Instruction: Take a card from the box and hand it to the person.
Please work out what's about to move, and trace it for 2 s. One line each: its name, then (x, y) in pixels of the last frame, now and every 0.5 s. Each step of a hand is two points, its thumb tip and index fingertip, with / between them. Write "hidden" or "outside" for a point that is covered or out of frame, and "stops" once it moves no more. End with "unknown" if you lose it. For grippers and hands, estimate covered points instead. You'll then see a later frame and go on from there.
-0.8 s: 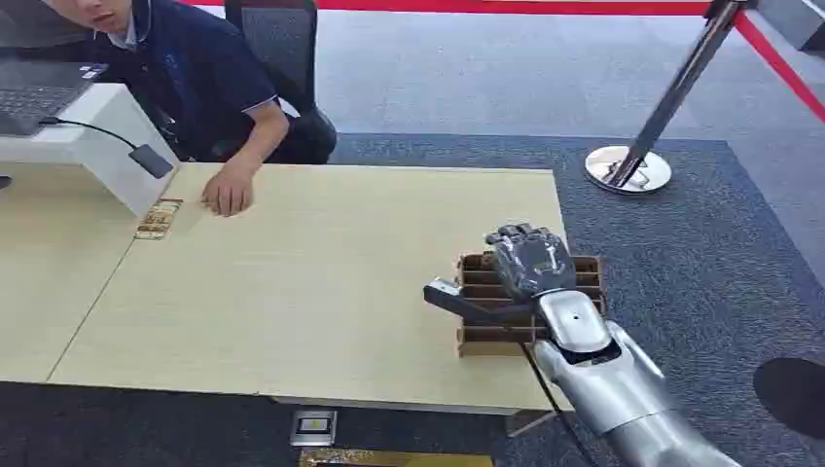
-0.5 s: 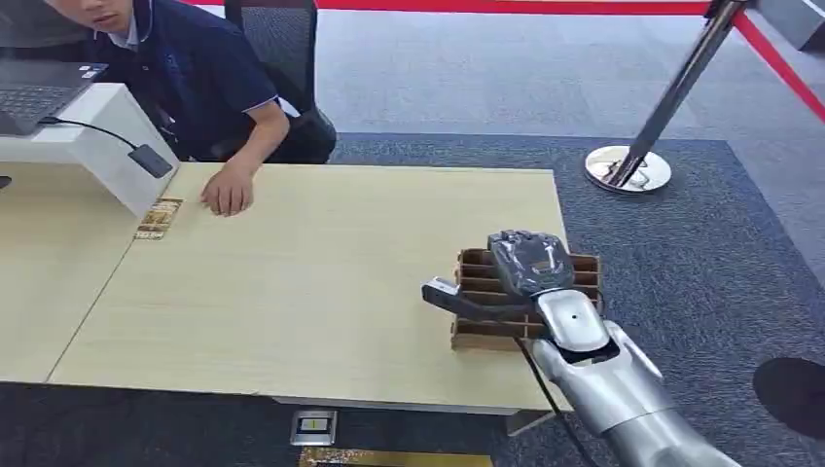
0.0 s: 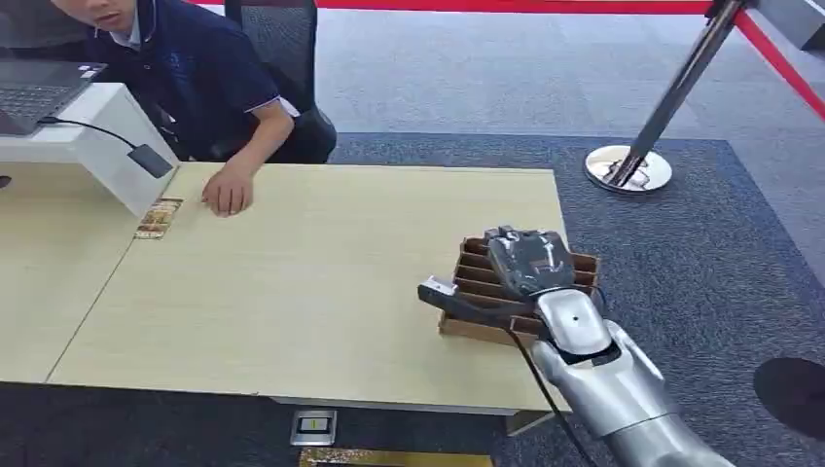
robot hand (right): (494, 261)/(489, 239) (441, 259)/(426, 239) (381, 260)/(359, 242) (334, 264)/(314, 249) (331, 268)/(312, 254)
human hand (left): (202, 201)/(215, 213) (268, 209)/(283, 216) (292, 222)/(321, 219) (286, 249)/(322, 236) (312, 270)/(330, 258)

